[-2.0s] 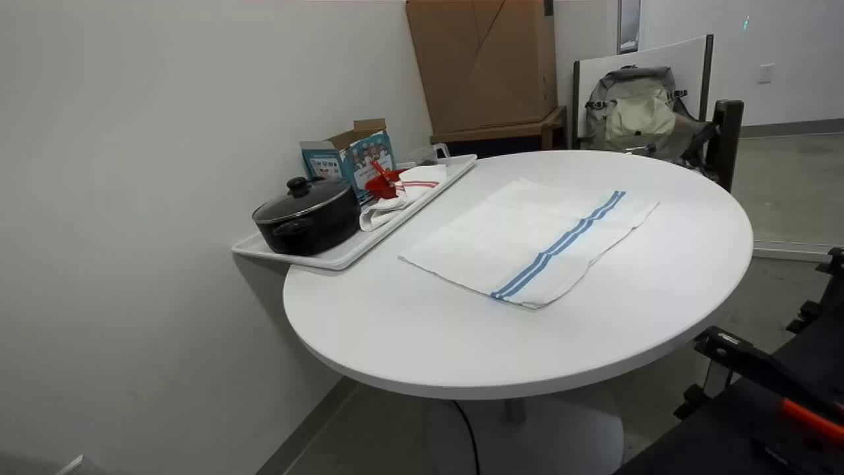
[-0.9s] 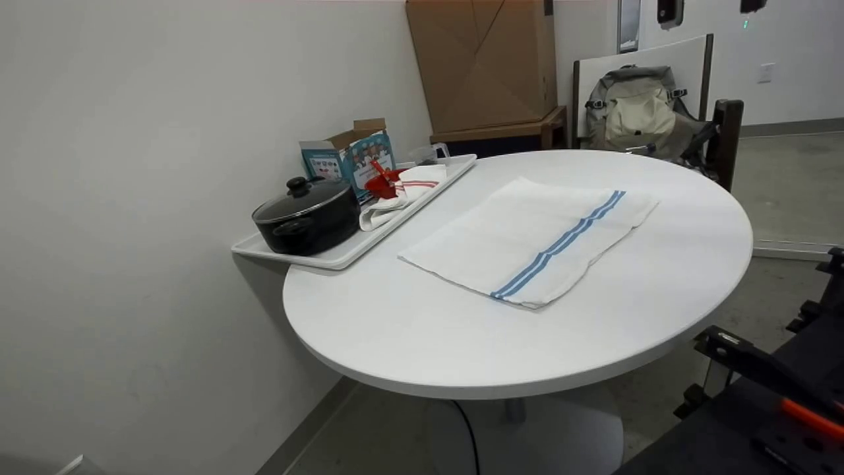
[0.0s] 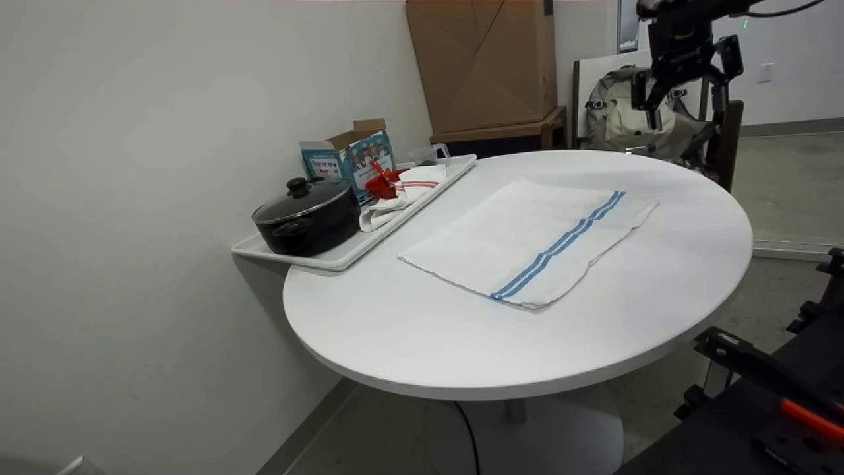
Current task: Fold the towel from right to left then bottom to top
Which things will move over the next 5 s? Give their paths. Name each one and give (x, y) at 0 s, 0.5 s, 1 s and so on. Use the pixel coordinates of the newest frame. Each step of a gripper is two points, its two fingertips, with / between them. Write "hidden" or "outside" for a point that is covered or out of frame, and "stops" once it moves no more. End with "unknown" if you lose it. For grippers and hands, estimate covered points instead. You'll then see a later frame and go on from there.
white towel with blue stripes: (530, 240) (530, 240) (530, 240) (530, 240) (530, 240) (530, 240) (530, 240) (536, 238) (553, 230) (569, 223) (570, 233)
gripper: (718, 110)/(661, 130) (688, 143)/(635, 157) (682, 156)/(630, 162) (677, 174)/(626, 179) (669, 178)/(620, 183) (658, 194)/(610, 199) (641, 198)/(621, 200) (629, 200)/(624, 200) (637, 185)/(631, 185) (662, 155)/(655, 154) (601, 147)/(595, 147)

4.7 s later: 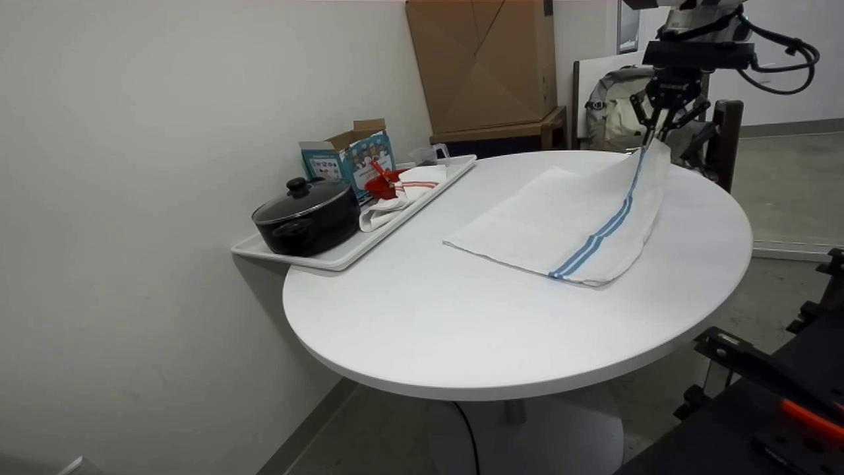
white towel with blue stripes: (575, 220) (567, 239) (559, 257) (591, 280) (591, 280) (591, 280) (591, 280) (591, 280) (594, 279) (606, 276) (626, 261)
gripper: (654, 149)/(648, 148) (569, 159)/(563, 159) (557, 254)/(549, 255) (648, 271)/(632, 280) (677, 246)/(637, 273) (686, 216)/(631, 241) (719, 203)/(656, 220) (727, 234)/(666, 252) (718, 263)/(683, 275) (694, 252)/(689, 253) (691, 202)/(685, 203)

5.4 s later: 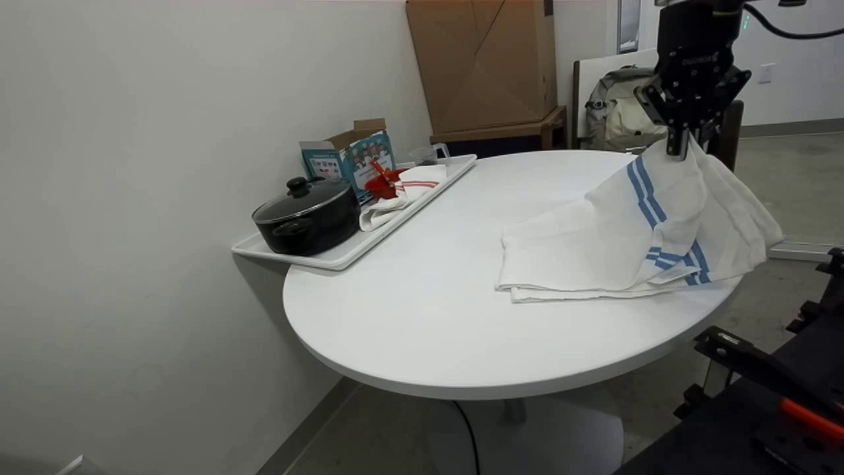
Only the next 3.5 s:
white towel with blue stripes: (646, 236) (624, 216) (588, 225) (551, 235) (541, 240) stops
gripper: (685, 158)/(679, 159) (660, 136)/(652, 137) (585, 155)/(578, 156) (535, 176)/(530, 177) (520, 171)/(499, 174) (515, 175)/(471, 184) (533, 165)/(480, 180) (637, 122)/(579, 153)

